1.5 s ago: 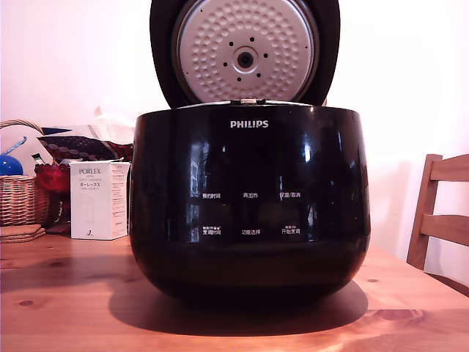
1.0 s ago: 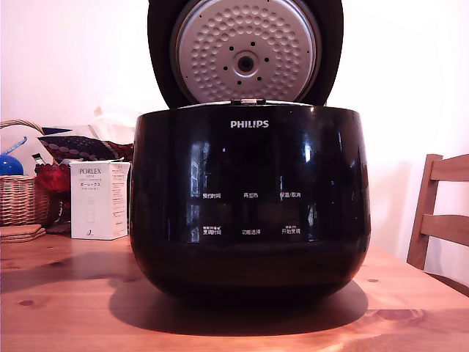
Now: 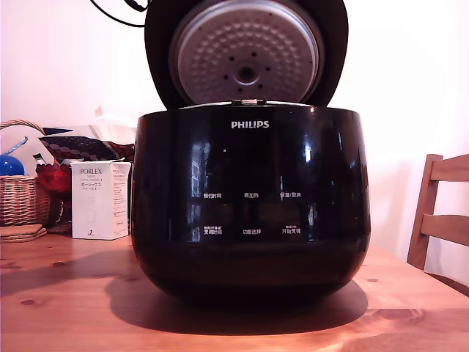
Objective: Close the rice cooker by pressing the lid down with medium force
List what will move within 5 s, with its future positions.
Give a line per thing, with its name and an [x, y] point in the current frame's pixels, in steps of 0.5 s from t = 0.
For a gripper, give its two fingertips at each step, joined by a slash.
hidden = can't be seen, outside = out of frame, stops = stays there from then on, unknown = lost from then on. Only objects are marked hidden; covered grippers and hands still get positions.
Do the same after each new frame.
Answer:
black rice cooker lid: [246, 50] [247, 54] [248, 58] [249, 62] [250, 69] [250, 68] [250, 70] [250, 76] [250, 81] [250, 83] [250, 85]
black robot gripper: [223, 35]/[230, 32] [225, 42]/[232, 39] [227, 49]/[234, 46] [228, 54]/[235, 51] [218, 60]/[226, 57] [211, 58]/[219, 55] [208, 57]/[216, 54] [202, 63]/[210, 60] [199, 67]/[207, 65] [201, 70]/[208, 67] [204, 71]/[212, 69]

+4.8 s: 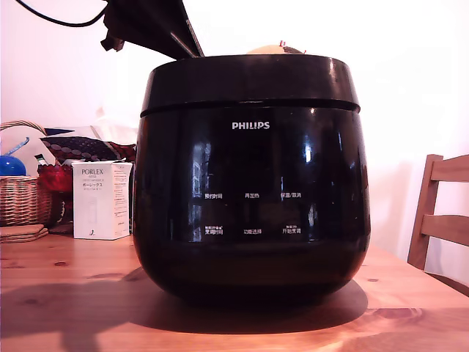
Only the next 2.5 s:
black robot gripper: [202, 70]/[210, 67] [208, 73]/[215, 71] [215, 73]/[223, 71] [197, 66]/[205, 61] outside outside

